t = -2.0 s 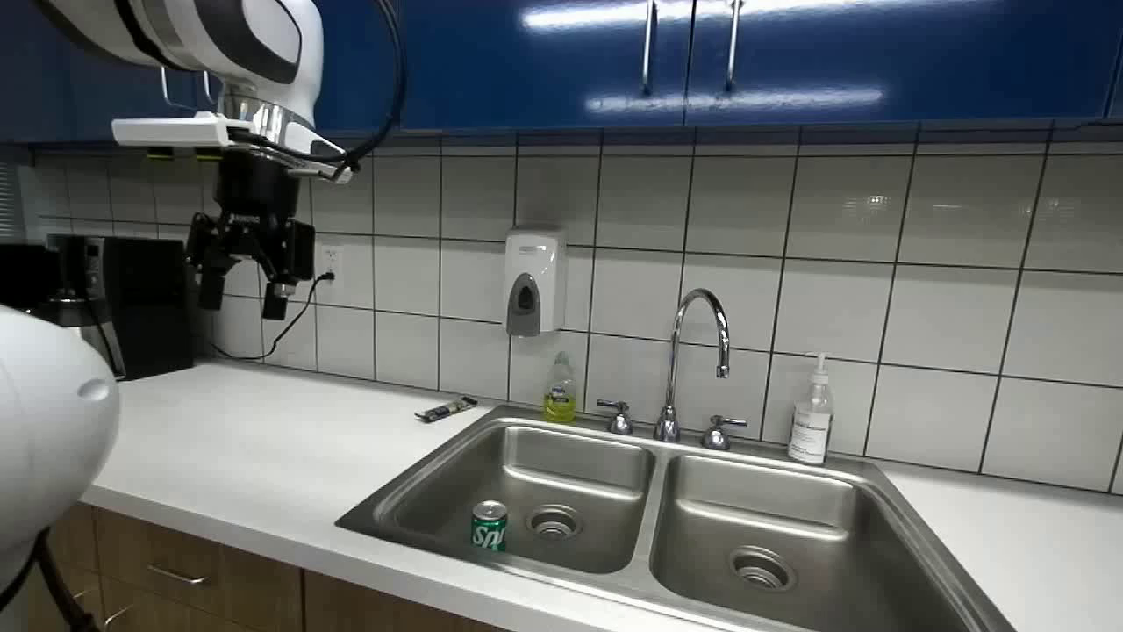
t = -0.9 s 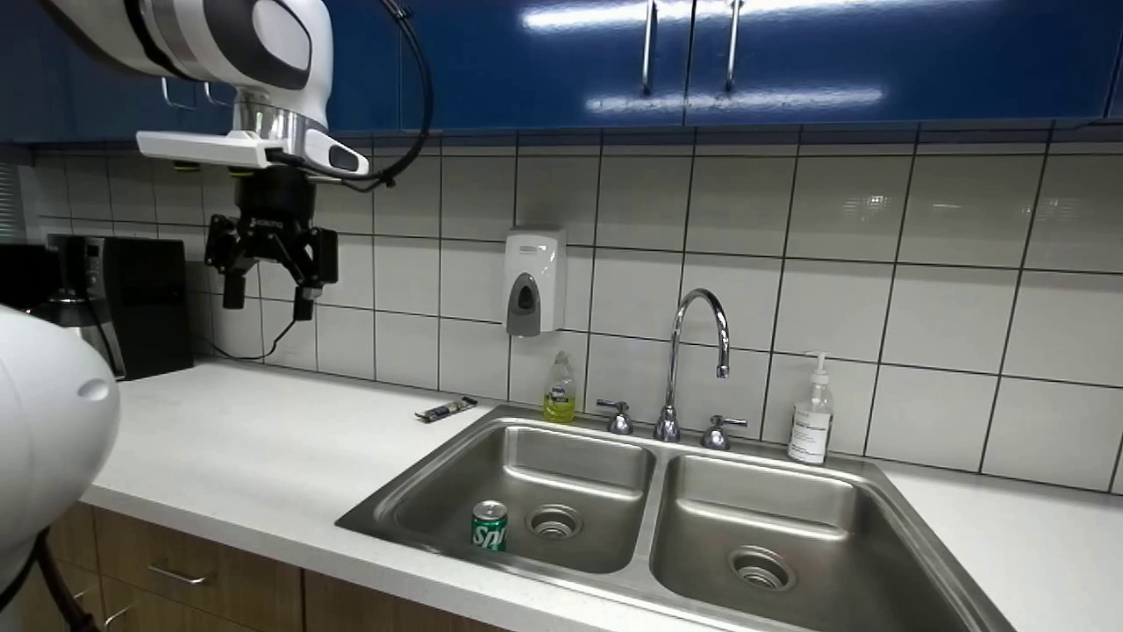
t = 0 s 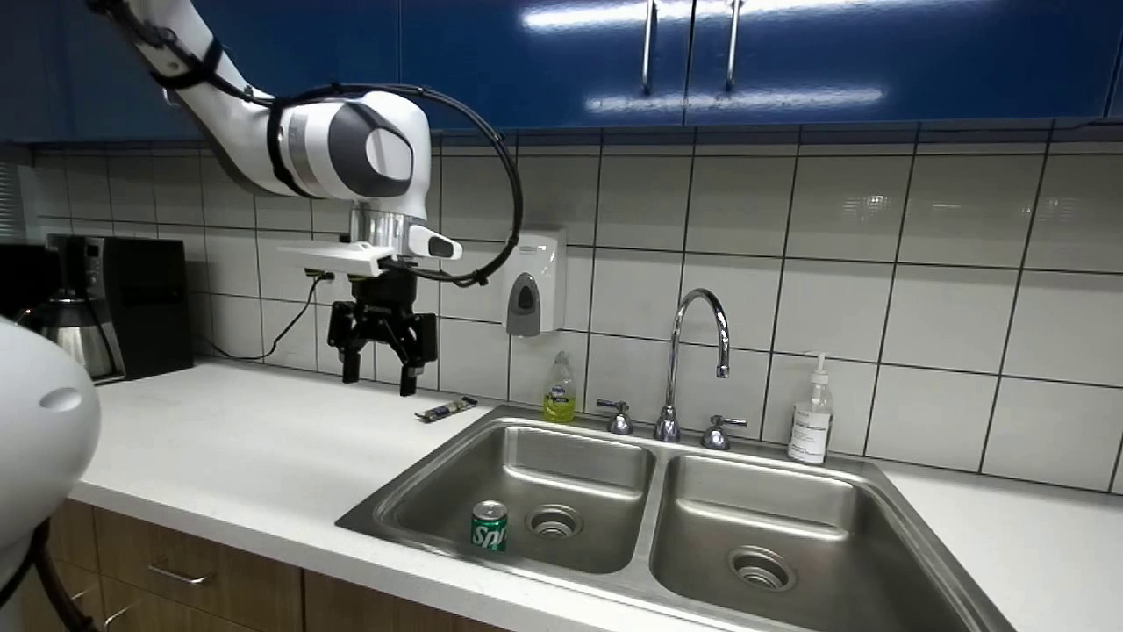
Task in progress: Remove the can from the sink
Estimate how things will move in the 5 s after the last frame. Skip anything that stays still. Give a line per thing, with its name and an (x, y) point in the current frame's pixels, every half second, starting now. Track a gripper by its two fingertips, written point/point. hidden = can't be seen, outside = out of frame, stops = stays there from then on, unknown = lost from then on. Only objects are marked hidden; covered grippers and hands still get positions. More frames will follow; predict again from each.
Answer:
gripper: (407, 393)/(351, 382) (457, 441)/(408, 427) (500, 470)/(453, 456) (525, 491)/(479, 477) (518, 512)/(472, 497) (509, 522)/(463, 506) (507, 528)/(461, 512) (506, 533)/(460, 517) (509, 535)/(463, 519) (507, 541)/(466, 526) (502, 542)/(472, 531)

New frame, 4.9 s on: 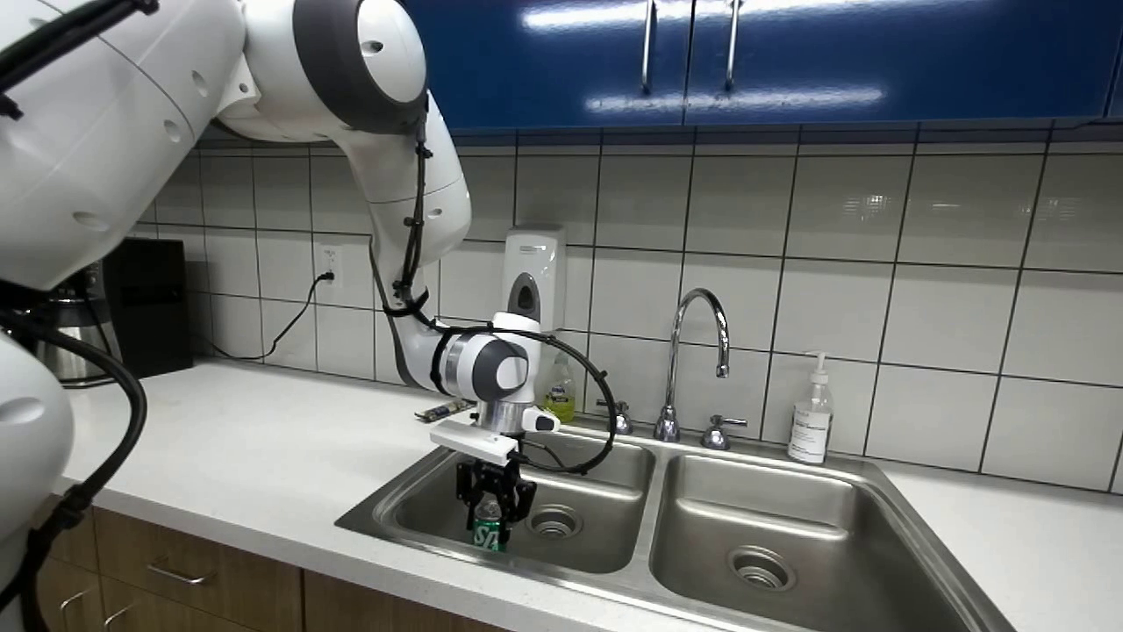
green Sprite can: (491, 534) (491, 525) (482, 493) (459, 455) (415, 441) (366, 433) (334, 436) (325, 444) (321, 450) stops
gripper: (502, 542)/(472, 531) (502, 531)/(473, 520) (495, 489)/(467, 479) (474, 453)/(445, 445) (433, 427)/(402, 422) (382, 425)/(348, 421) (348, 432)/(312, 429) (342, 439)/(306, 437) (337, 445)/(301, 443) (340, 443)/(295, 440) (345, 425)/(292, 421)

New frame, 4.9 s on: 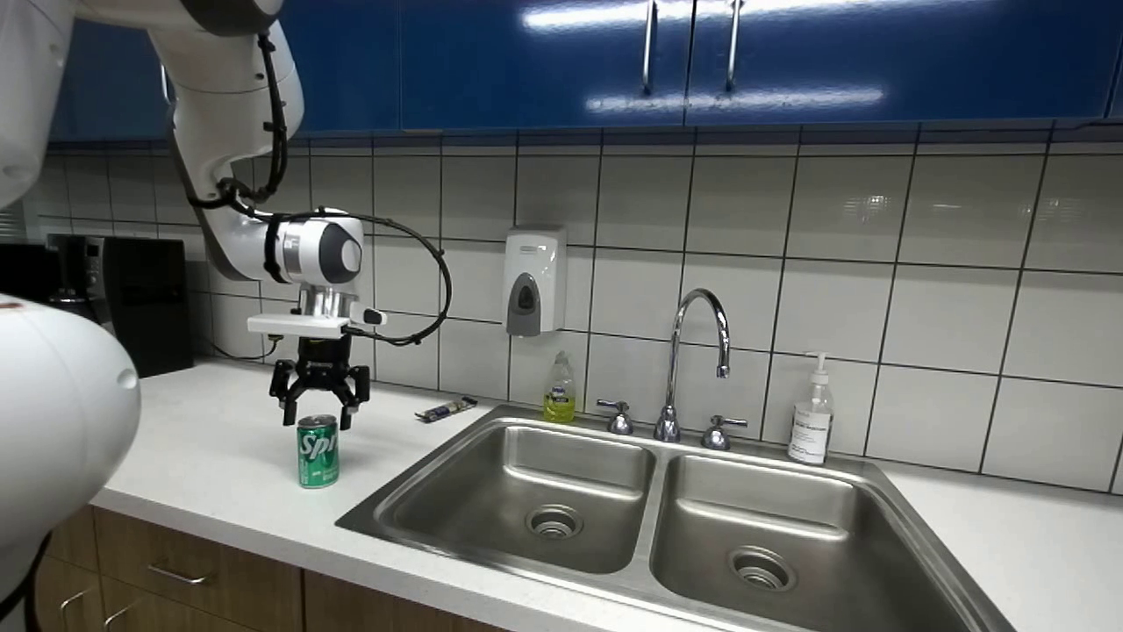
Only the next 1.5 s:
gripper: (344, 428)/(291, 425) (348, 400)/(295, 397) (356, 389)/(304, 385) (373, 390)/(324, 383)

